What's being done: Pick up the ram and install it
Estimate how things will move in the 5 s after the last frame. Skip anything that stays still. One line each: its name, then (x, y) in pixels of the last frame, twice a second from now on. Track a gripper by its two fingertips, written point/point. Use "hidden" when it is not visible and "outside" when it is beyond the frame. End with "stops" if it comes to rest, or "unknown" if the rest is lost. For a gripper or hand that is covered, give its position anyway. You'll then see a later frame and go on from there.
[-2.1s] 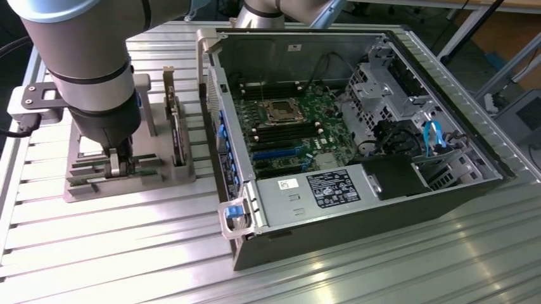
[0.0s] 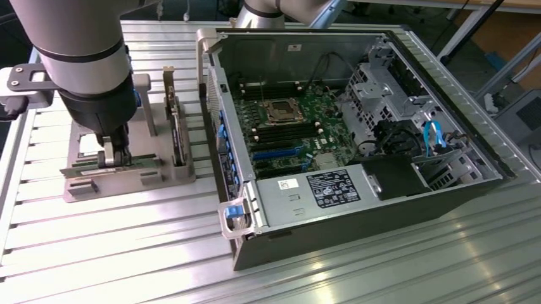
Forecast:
green RAM stick: (108, 165) (106, 163) (104, 161) (102, 158) (100, 155) (99, 151) (96, 147) (95, 143) (93, 141) stops
black robot gripper: (125, 163)/(124, 160) (123, 161)/(123, 157) (122, 158)/(121, 155) (120, 155)/(119, 152) (118, 152)/(117, 149) (116, 148)/(116, 145) (114, 144)/(113, 141) (113, 141)/(112, 137) (111, 138)/(111, 135) (110, 136)/(109, 133) (109, 134)/(108, 131)

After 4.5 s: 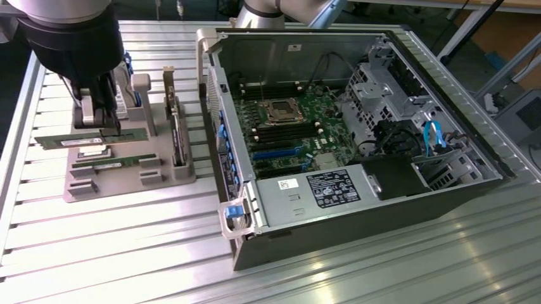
green RAM stick: (92, 139) (91, 137) (90, 135) (89, 134) (89, 132) (88, 130) (86, 128) (85, 126) (83, 121) (81, 117) (79, 113)
black robot gripper: (110, 136)/(109, 133) (109, 134)/(108, 131) (109, 132)/(108, 129) (108, 130)/(107, 127) (107, 128)/(106, 125) (107, 127)/(106, 123) (105, 124)/(104, 121) (104, 122)/(103, 119) (103, 118)/(102, 114) (101, 113)/(100, 110) (99, 109)/(98, 106)

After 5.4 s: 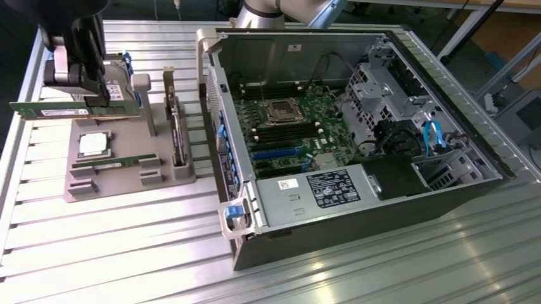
green RAM stick: (77, 110) (75, 106) (73, 103) (72, 101) (71, 100) (71, 99) (72, 98) (82, 97) (91, 97) (101, 96) (111, 95)
black robot gripper: (97, 106)/(96, 102) (96, 102)/(95, 99) (95, 99)/(94, 95) (94, 95)/(93, 92) (93, 95)/(92, 91) (93, 94)/(92, 90) (94, 93)/(93, 89) (103, 92)/(102, 89) (112, 92)/(112, 88) (121, 91)/(121, 88) (130, 90)/(130, 87)

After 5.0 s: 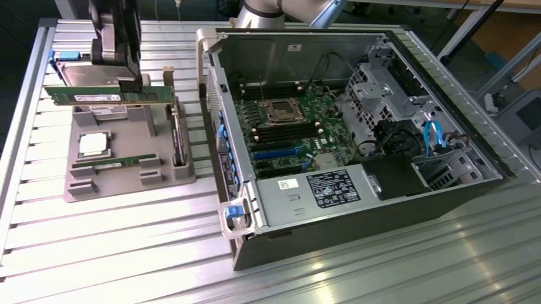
green RAM stick: (111, 95) (119, 95) (128, 94) (140, 94) (152, 93) (163, 92) (172, 92) (181, 91) (189, 91) (198, 90) (209, 89)
black robot gripper: (130, 90)/(130, 87) (140, 90)/(140, 87) (149, 90)/(149, 86) (161, 89)/(161, 86) (173, 89)/(173, 85) (184, 88)/(184, 84) (194, 87)/(194, 84) (202, 87)/(202, 83) (210, 86)/(210, 83) (219, 86)/(219, 83) (230, 86)/(230, 82)

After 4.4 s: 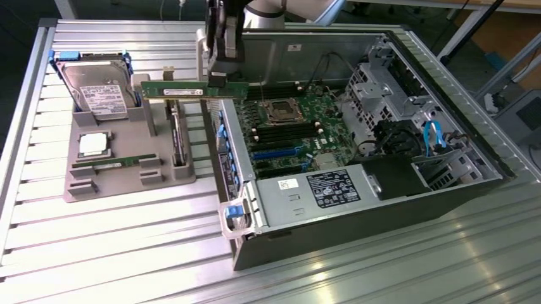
green RAM stick: (195, 90) (207, 90) (218, 89) (230, 88) (240, 87) (250, 87) (260, 86) (261, 87) (262, 88) (264, 88) (269, 88)
black robot gripper: (216, 86)/(216, 83) (228, 86)/(228, 82) (239, 85)/(239, 82) (251, 85)/(251, 81) (261, 84)/(261, 81) (271, 83)/(271, 80) (280, 83)/(280, 79) (281, 83)/(281, 79) (283, 83)/(283, 80) (285, 84)/(285, 80) (291, 83)/(291, 80)

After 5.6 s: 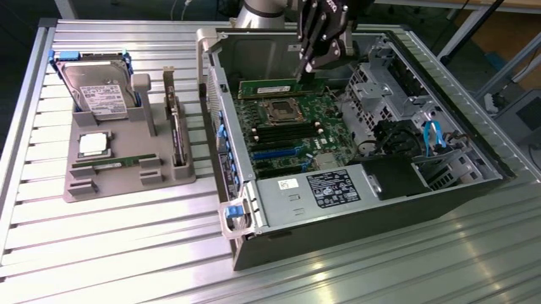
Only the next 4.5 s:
green RAM stick: (283, 88) (297, 87) (310, 87) (313, 85) (313, 84) (313, 82) (314, 80) (313, 76) (312, 73) (310, 70)
black robot gripper: (305, 83)/(305, 79) (318, 82)/(318, 79) (331, 82)/(331, 79) (334, 80)/(334, 77) (334, 78)/(334, 75) (334, 77)/(334, 73) (334, 75)/(334, 71) (333, 71)/(333, 68) (332, 68)/(332, 65) (330, 65)/(330, 61)

